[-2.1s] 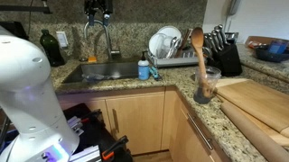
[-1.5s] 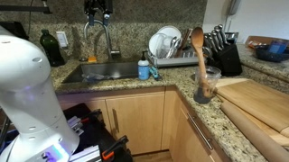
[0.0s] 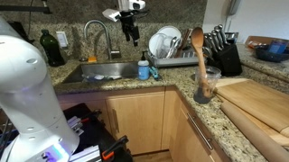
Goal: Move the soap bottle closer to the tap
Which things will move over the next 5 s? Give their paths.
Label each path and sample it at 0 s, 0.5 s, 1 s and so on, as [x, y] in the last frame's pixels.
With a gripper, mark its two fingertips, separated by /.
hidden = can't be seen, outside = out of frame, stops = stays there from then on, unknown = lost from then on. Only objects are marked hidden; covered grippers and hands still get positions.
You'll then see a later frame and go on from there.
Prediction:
gripper: [136, 46]/[129, 41] [140, 49]/[134, 44] [147, 41]/[142, 38] [148, 46]/[144, 42] [149, 52]/[145, 48] [147, 53]/[144, 49] [145, 55]/[142, 51] [147, 64]/[144, 59] [146, 63]/[145, 60] [148, 60]/[147, 60] [148, 57]/[148, 57]

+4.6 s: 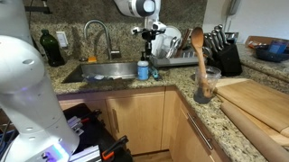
blue soap pump bottle: [143, 68] [147, 66] [148, 66] [149, 66] [149, 66] [149, 66] [149, 66] [149, 66] [150, 66] stops
gripper: [148, 60]/[148, 60] [148, 55]/[148, 55] [150, 52]/[149, 50] [150, 53]/[149, 50] [149, 56]/[148, 52] [148, 59]/[148, 55] [148, 59]/[148, 55] [148, 62]/[147, 59] [147, 62]/[147, 59] [148, 60]/[148, 60] [150, 60]/[150, 60]

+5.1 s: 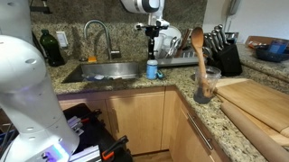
gripper: [150, 58]/[150, 57] [144, 42]/[143, 42] [153, 45]/[151, 44] [150, 47]/[150, 44] [151, 49]/[151, 46] [152, 52]/[152, 49] [150, 52]/[151, 49] [149, 55]/[150, 52] [149, 56]/[150, 53] [149, 59]/[150, 56] [148, 62]/[149, 59]

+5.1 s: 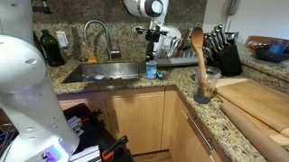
gripper: [148, 62]/[149, 59] [148, 62]/[149, 60] [149, 61]/[149, 61] [149, 53]/[149, 53] [145, 49]/[144, 48] [147, 46]/[146, 44] [145, 51]/[149, 49] [142, 57]/[148, 56] [142, 58]/[152, 57] [143, 59]/[154, 59] [144, 60]/[152, 60]

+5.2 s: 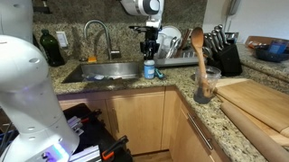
blue soap pump bottle: [149, 67] [144, 63] [139, 60] [134, 57] [131, 56] [128, 55] [125, 53] [124, 52] [127, 51] stops
gripper: [146, 60]/[151, 60] [148, 60]/[150, 60] [137, 56]/[139, 55] [132, 51]/[133, 50] [130, 47]/[130, 46] [128, 47]/[129, 47] [124, 48]/[124, 47] [123, 47]/[123, 46] [126, 45]/[127, 44] [127, 45]/[127, 44] [123, 43]/[123, 43]

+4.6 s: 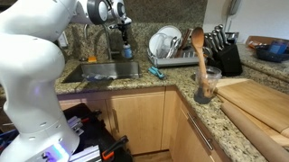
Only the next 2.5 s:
gripper: [126, 45]/[127, 44] [123, 43]/[123, 43] [124, 46]/[124, 46] [127, 46]/[127, 45] [127, 48]/[128, 44] [127, 40]/[129, 34]

